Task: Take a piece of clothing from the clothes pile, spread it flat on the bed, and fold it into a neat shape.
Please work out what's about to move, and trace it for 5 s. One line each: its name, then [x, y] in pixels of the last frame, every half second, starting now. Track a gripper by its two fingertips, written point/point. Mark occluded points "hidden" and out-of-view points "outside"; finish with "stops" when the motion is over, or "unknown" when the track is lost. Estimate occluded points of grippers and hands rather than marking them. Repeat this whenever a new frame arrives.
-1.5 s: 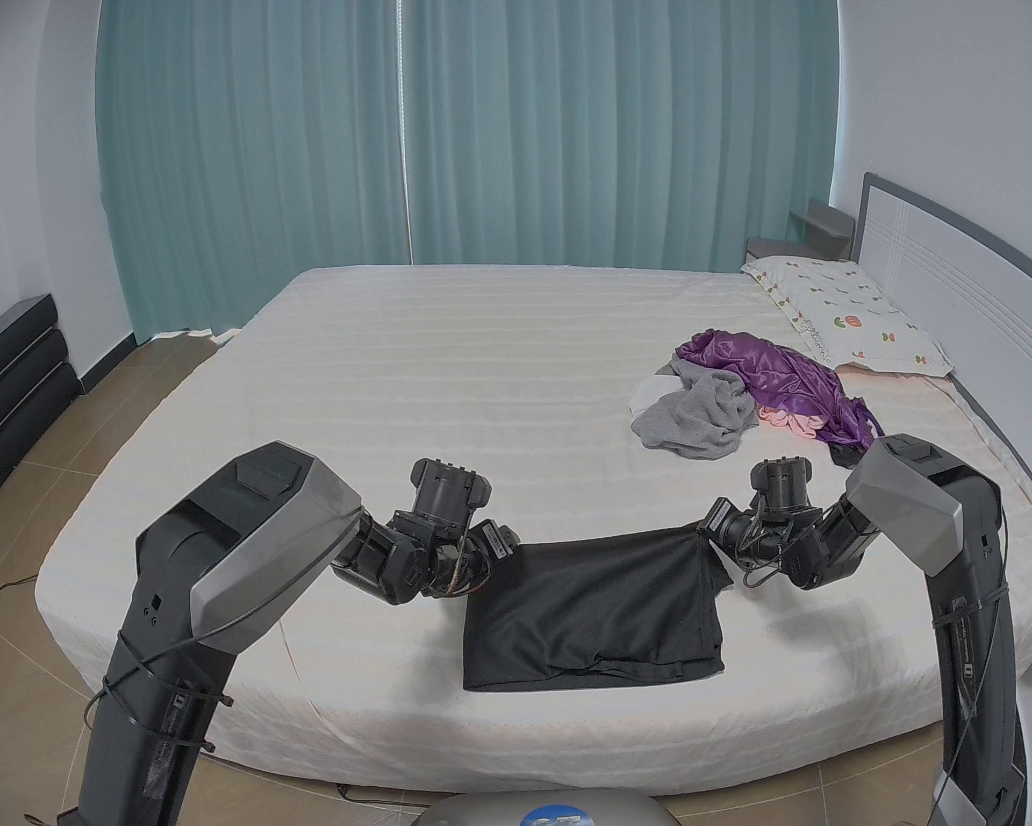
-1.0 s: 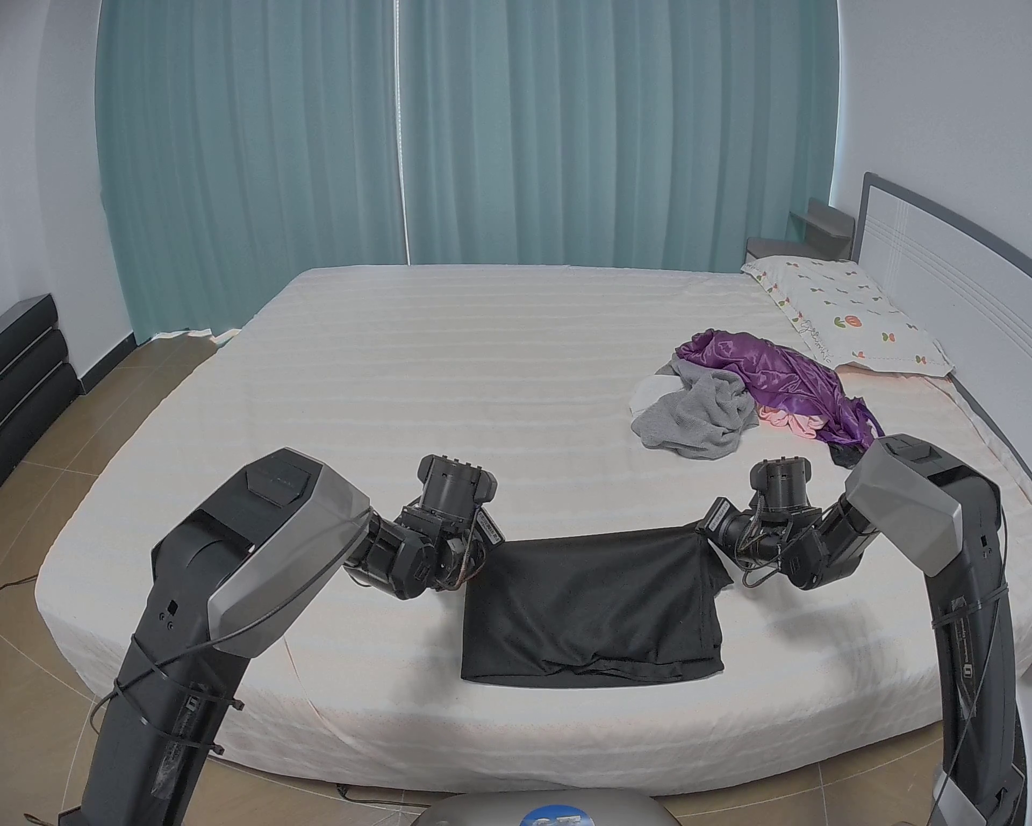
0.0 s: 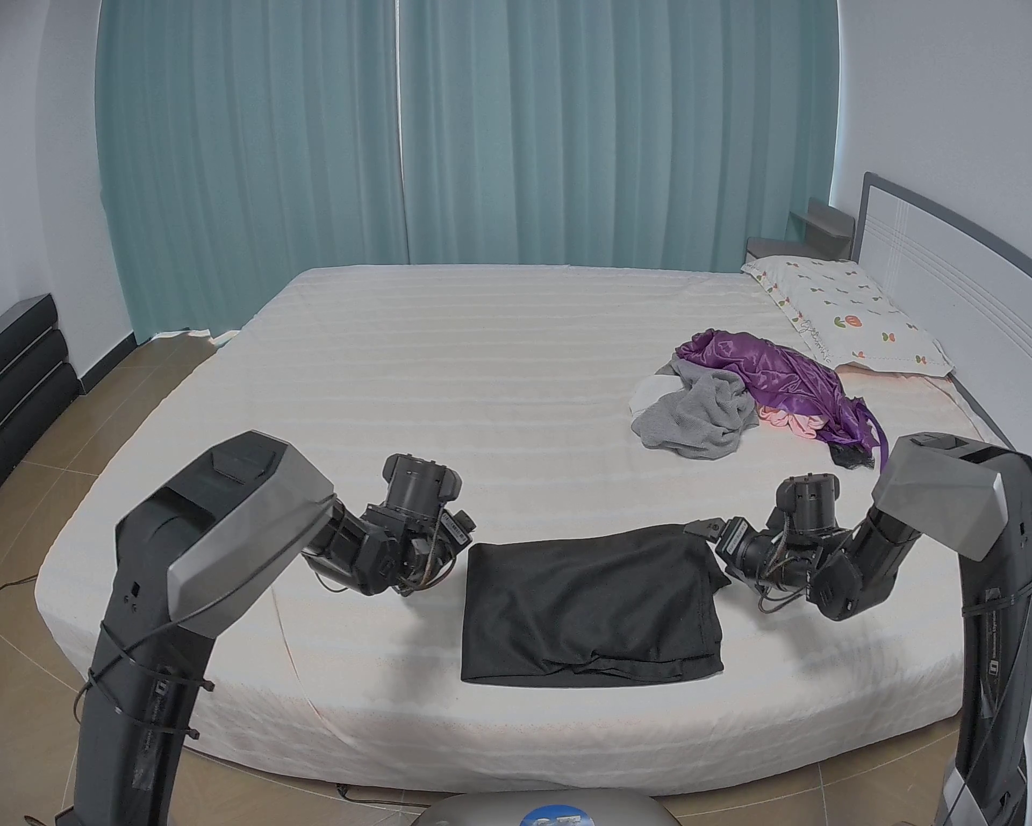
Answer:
robot's left gripper: [417, 570]/[468, 526] [378, 594]/[422, 538] [363, 596]/[404, 538] stops
robot's right gripper: [688, 530]/[727, 568] [692, 585]/[733, 617] [676, 606]/[719, 633] [705, 628]/[707, 630] [724, 636]/[727, 637] [711, 627]/[751, 645] [692, 532]/[730, 565] [679, 519]/[710, 546] [705, 526]/[707, 528] [711, 522]/[713, 524] [703, 505]/[734, 546]

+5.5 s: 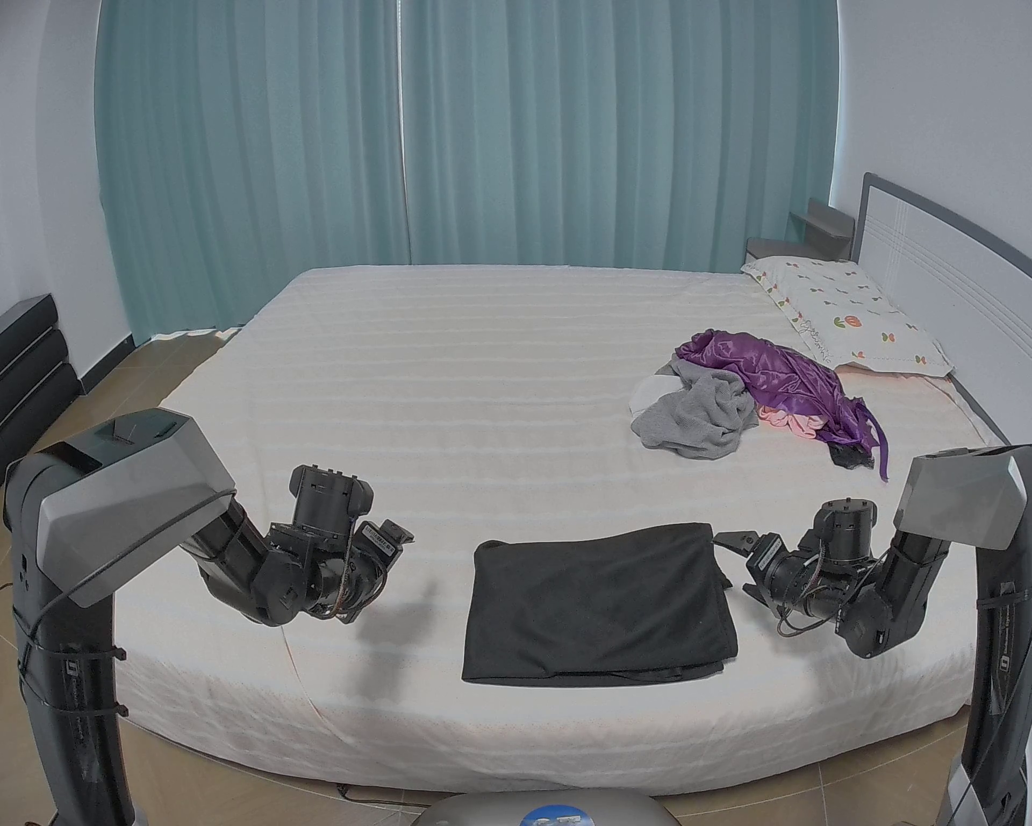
black garment: [600, 608] [582, 610] [576, 625] [569, 640] stops
robot's left gripper: [367, 596]/[409, 537] [379, 596]/[423, 538] [384, 593]/[429, 536] [406, 578]/[464, 540] [430, 579]/[469, 557] [439, 559]/[442, 557] [432, 557]/[435, 554] [430, 559]/[436, 555] [407, 577]/[459, 534] [401, 578]/[446, 525] [396, 572]/[441, 517]
robot's right gripper: [716, 541]/[745, 587] [704, 556]/[736, 601] [699, 561]/[732, 605] [697, 562]/[730, 606] [690, 555]/[724, 598] [662, 525]/[701, 561] [678, 547]/[680, 548] [681, 546]/[684, 548] [679, 531]/[715, 572] [691, 630]/[732, 655] [673, 669]/[719, 682]

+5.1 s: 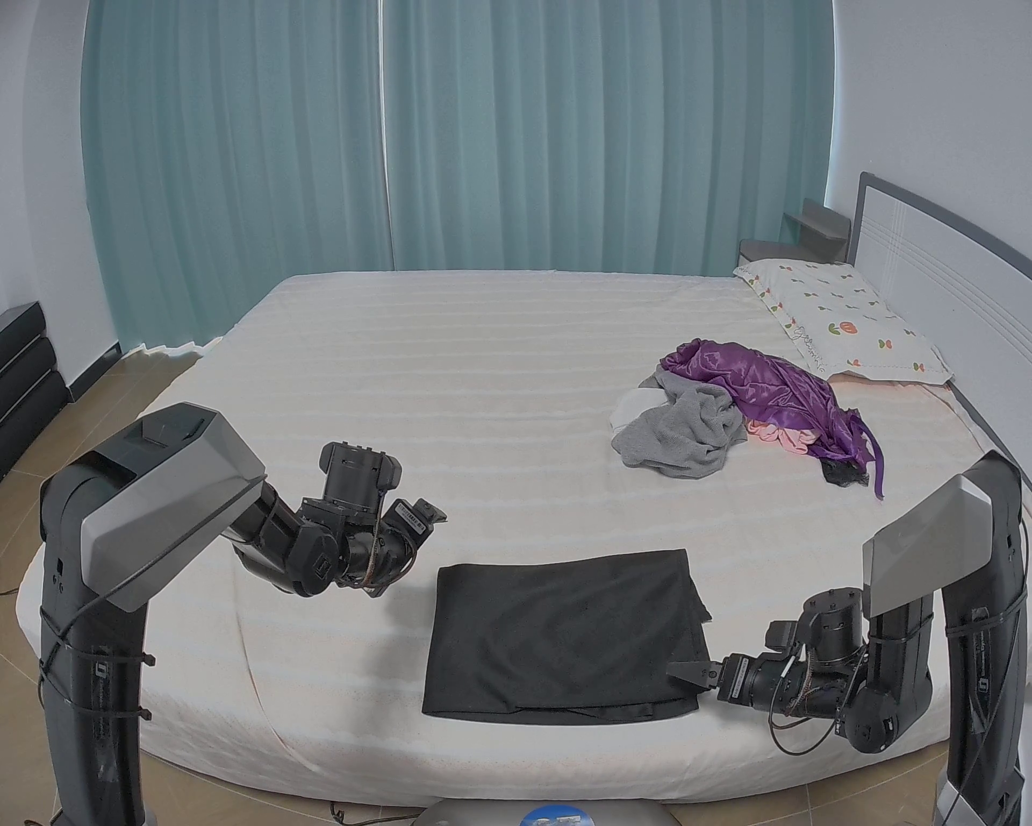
robot's left gripper: [396, 571]/[441, 516] [397, 570]/[441, 515] [396, 570]/[441, 516] [396, 570]/[441, 516] [398, 571]/[444, 518] [407, 588]/[463, 545] [414, 617]/[480, 589] [424, 626]/[493, 605] [457, 625]/[464, 622] [453, 623]/[458, 621] [449, 617]/[454, 614]
robot's right gripper: [672, 667]/[718, 680] [699, 679]/[702, 680] [707, 680]/[710, 681] [707, 680]/[716, 683] [692, 660]/[738, 677] [695, 637]/[736, 662] stops

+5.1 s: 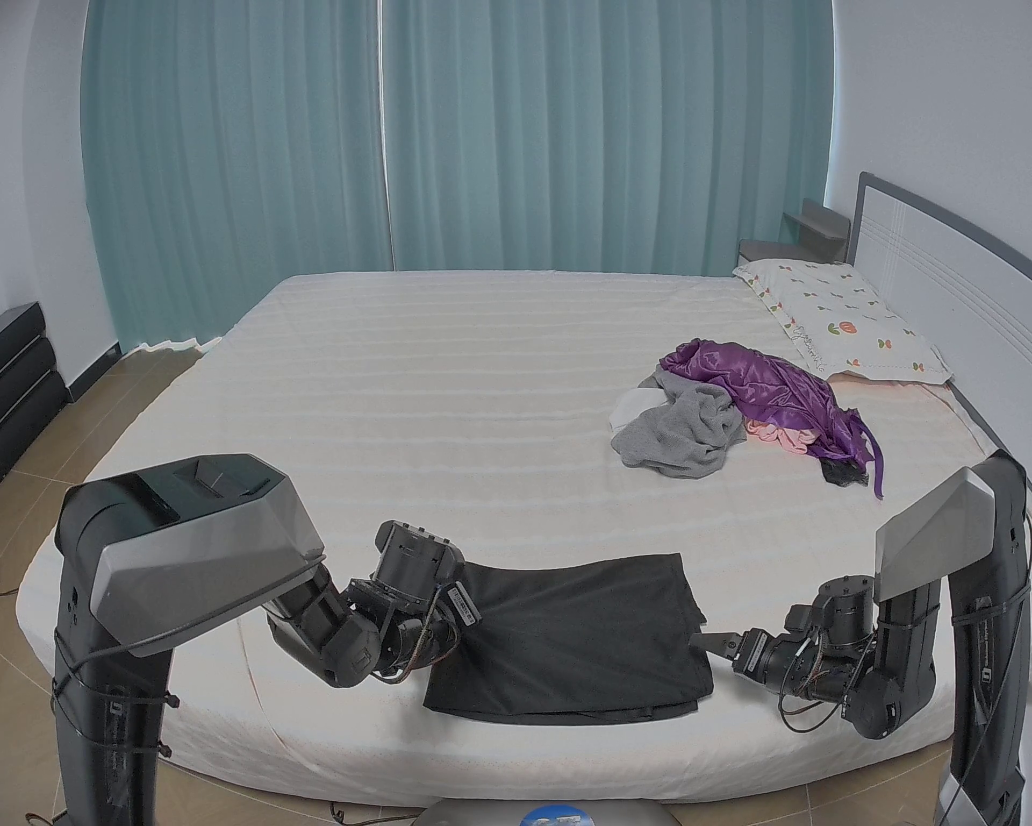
black garment: [568, 642] [569, 642] [563, 644] [558, 646] [554, 649] stops
robot's left gripper: [449, 617]/[454, 614] [444, 616]/[449, 613] [437, 615]/[442, 612] [427, 621]/[432, 618] [422, 619]/[427, 616] [422, 629]/[426, 626] [394, 647]/[454, 604] [376, 622]/[431, 572] [334, 556]/[387, 496] [237, 495]/[290, 421] [87, 471]/[140, 404]
robot's right gripper: [694, 639]/[735, 664] [694, 639]/[735, 664] [694, 640]/[735, 664] [694, 640]/[735, 664] [694, 640]/[735, 664] [694, 640]/[735, 664] [694, 639]/[735, 664] [698, 629]/[737, 657] [765, 538]/[800, 575] [900, 470]/[925, 513] [940, 601]/[969, 609]

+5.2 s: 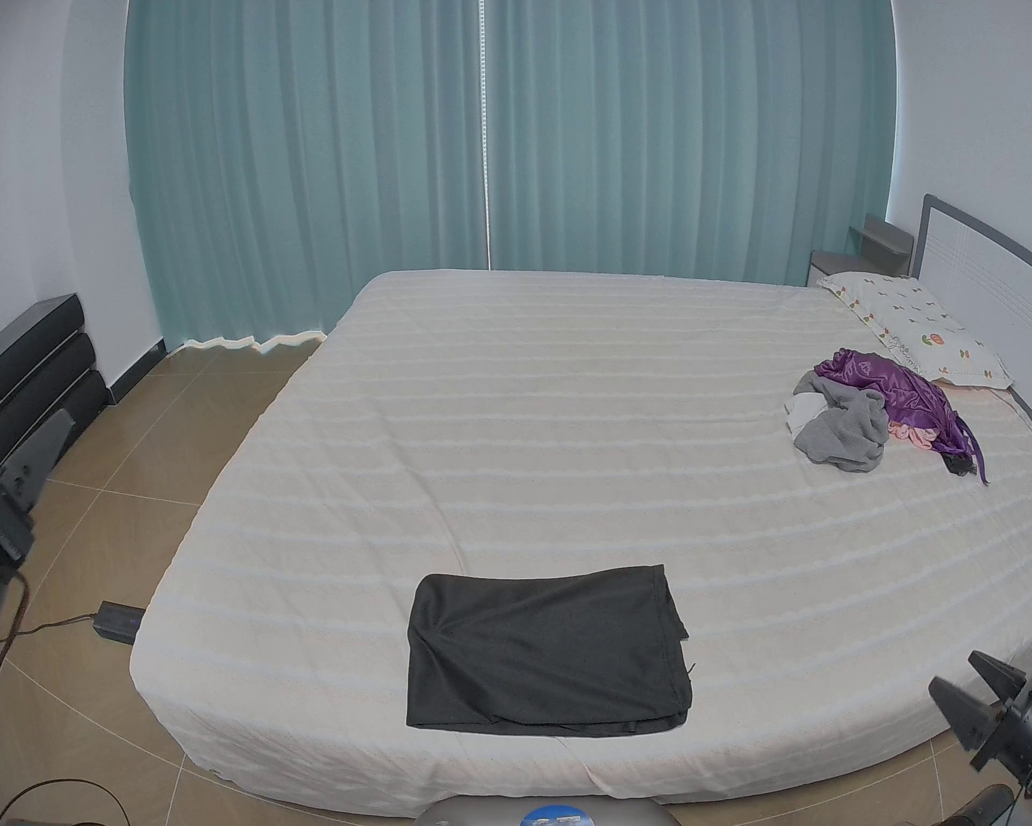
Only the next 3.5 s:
robot's left gripper: [18, 477]/[61, 418] outside outside outside [2, 653]/[68, 681] [40, 676]/[111, 718] [51, 690]/[125, 730] [51, 688]/[125, 730]
robot's right gripper: [935, 676]/[972, 653] [994, 700]/outside outside [986, 677]/outside [988, 675]/outside [970, 693]/[1026, 656] stops

